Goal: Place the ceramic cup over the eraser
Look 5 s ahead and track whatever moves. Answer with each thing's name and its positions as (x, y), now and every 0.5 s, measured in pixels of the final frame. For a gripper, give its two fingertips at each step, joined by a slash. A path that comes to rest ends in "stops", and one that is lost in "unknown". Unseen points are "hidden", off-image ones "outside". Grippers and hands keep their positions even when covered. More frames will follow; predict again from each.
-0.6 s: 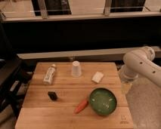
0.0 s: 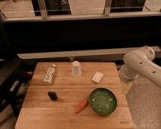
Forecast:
robot's right gripper: (124, 93)/(119, 75) (124, 93)/(119, 75) (124, 93)/(119, 75) (124, 93)/(119, 75) (120, 87)/(115, 69) (117, 83)/(112, 66) (113, 78)/(108, 62) (107, 76)/(102, 60) (102, 73)/(97, 58) (98, 72)/(92, 57) (93, 71)/(88, 57)

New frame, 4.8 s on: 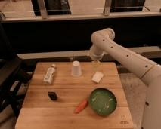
robot's right gripper: (94, 71)/(89, 57) (92, 70)/(86, 57) (90, 70)/(84, 57) (88, 69)/(83, 56) (87, 68)/(81, 56) (86, 68)/(80, 56) (85, 69)/(79, 57) (84, 70)/(78, 59) (80, 71)/(71, 60) (78, 71)/(69, 61) (78, 72)/(70, 62)

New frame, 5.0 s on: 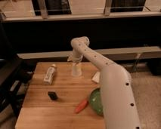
white cup: (76, 69) (77, 69) (77, 68) (77, 68) (78, 67) (78, 67) (78, 66) (78, 66) (77, 65) (76, 64) (75, 64)
robot's right gripper: (78, 72)/(70, 62) (79, 72)/(70, 62) (80, 71)/(71, 62) (79, 70)/(72, 63) (77, 67)/(74, 64) (77, 65)/(76, 64) (78, 66)/(76, 63) (79, 65)/(76, 62) (78, 64)/(77, 63) (77, 64)/(76, 63) (75, 63)/(74, 62)

